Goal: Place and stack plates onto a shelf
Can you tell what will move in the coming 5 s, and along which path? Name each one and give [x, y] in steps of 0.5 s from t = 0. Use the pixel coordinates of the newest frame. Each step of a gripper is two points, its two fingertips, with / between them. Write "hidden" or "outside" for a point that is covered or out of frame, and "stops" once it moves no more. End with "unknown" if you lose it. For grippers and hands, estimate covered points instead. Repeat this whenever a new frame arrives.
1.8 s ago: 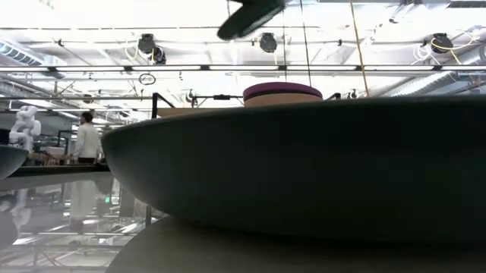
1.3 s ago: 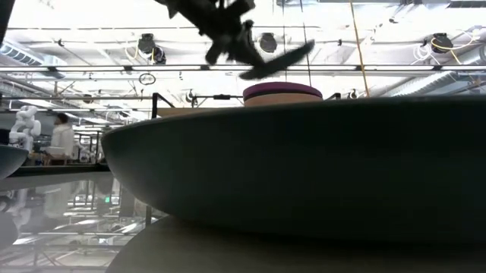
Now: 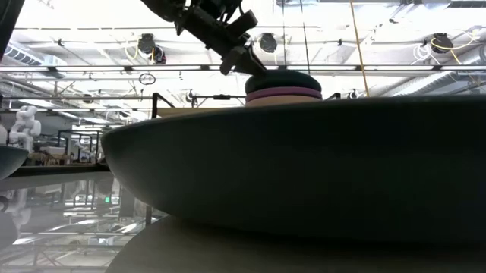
robot's left gripper: [266, 72]/[265, 75] [262, 71]/[262, 74] outside outside [157, 23]/[156, 14] [156, 31]/[155, 21] [155, 30]/[154, 19] [150, 34]/[148, 24] [149, 46]/[147, 37] [142, 49]/[140, 39] [142, 51]/[140, 41]
robot's right gripper: outside outside outside outside outside outside [328, 37]/[325, 43] [387, 72]/[380, 79] [445, 93]/[434, 100] outside outside

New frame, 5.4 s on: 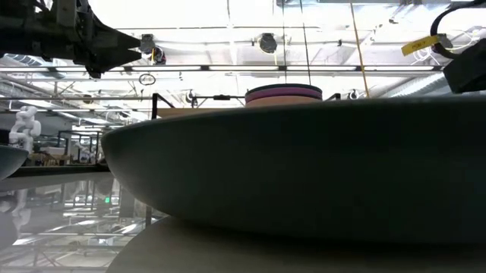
pink plate: hidden hidden hidden hidden [229, 21] [218, 47] [203, 79] [201, 87] [204, 90] [209, 96] [207, 99]
robot's left gripper: [142, 54]/[140, 43] [142, 50]/[140, 39] [142, 50]/[140, 39] [142, 43]/[140, 30] [141, 36]/[139, 22] [132, 40]/[136, 30] stops
robot's right gripper: outside outside outside [347, 28]/[347, 28] [265, 31]/[265, 31] [242, 63]/[242, 63] [233, 88]/[233, 88] [232, 95]/[232, 95] [234, 95]/[234, 95] [242, 89]/[242, 89] [245, 92]/[245, 92]

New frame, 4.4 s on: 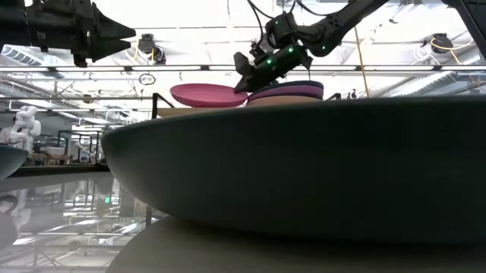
robot's left gripper: [132, 43]/[137, 33] [132, 44]/[137, 33] [133, 45]/[137, 34] [133, 45]/[137, 35] [136, 48]/[139, 37] [160, 18]/[156, 5] [172, 76]/[158, 79] [214, 95]/[196, 110] [222, 133]/[199, 151] [225, 162]/[211, 175] [222, 125]/[222, 125]
robot's right gripper: [238, 89]/[239, 89] [245, 93]/[246, 93] [241, 86]/[243, 87] [259, 27]/[262, 30] [302, 16]/[302, 21] [317, 18]/[315, 23] [320, 6]/[318, 12] outside/[319, 3] outside/[318, 5] [320, 3]/[317, 10] outside/[319, 3]

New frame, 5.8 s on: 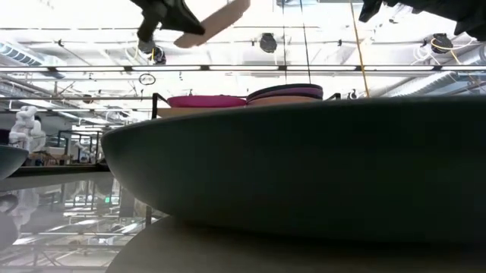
beige plate: [214, 22] [207, 72] [203, 91] [206, 95] stops
robot's left gripper: [204, 32]/[204, 33] [197, 78]/[197, 78] [197, 83]/[195, 84] [195, 54]/[194, 56] [157, 43]/[145, 39] [86, 115]/[62, 109] [55, 149]/[28, 145] [41, 155]/[10, 151] [13, 156]/outside outside outside

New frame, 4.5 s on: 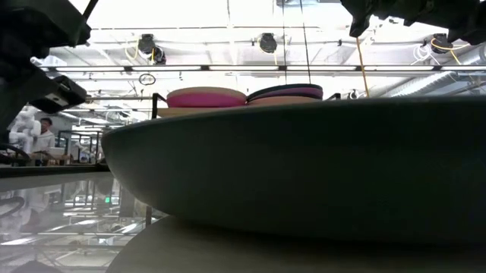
dark teal plate: hidden hidden [4, 143] [159, 73] [216, 42] [213, 83] [207, 92] stops
robot's left gripper: outside outside [6, 156]/[5, 156] [178, 66]/[178, 66] [196, 43]/[196, 43] [191, 87]/[191, 86] [185, 89]/[190, 86] outside outside [126, 13]/[122, 1] [130, 44]/[126, 34]
robot's right gripper: outside outside outside outside outside outside outside outside [292, 20]/[291, 25] [291, 74]/[288, 78] [314, 122]/[309, 127]

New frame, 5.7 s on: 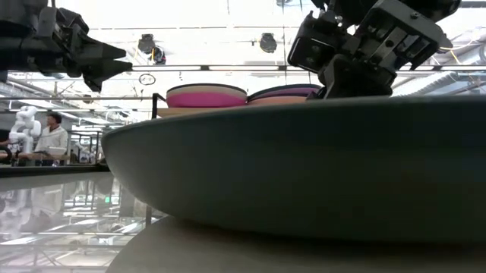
grey-green plate: [323, 168] [323, 168] [323, 168] [324, 157] [327, 146] [331, 159] [339, 172] [339, 172] [350, 173] [363, 174] [374, 174]
robot's left gripper: [132, 65]/[126, 55] [134, 74]/[128, 64] [134, 74]/[128, 64] [134, 75]/[128, 65] [134, 75]/[128, 65] [133, 77]/[127, 67] stops
robot's right gripper: [316, 134]/[309, 141] [319, 135]/[312, 142] [318, 143]/[312, 149] [319, 151]/[313, 157] [321, 167]/[316, 171] [321, 167]/[316, 171] [303, 145]/[300, 151] [319, 150]/[315, 157] [320, 155]/[316, 162] [335, 172]/[331, 177] [318, 162]/[318, 162]

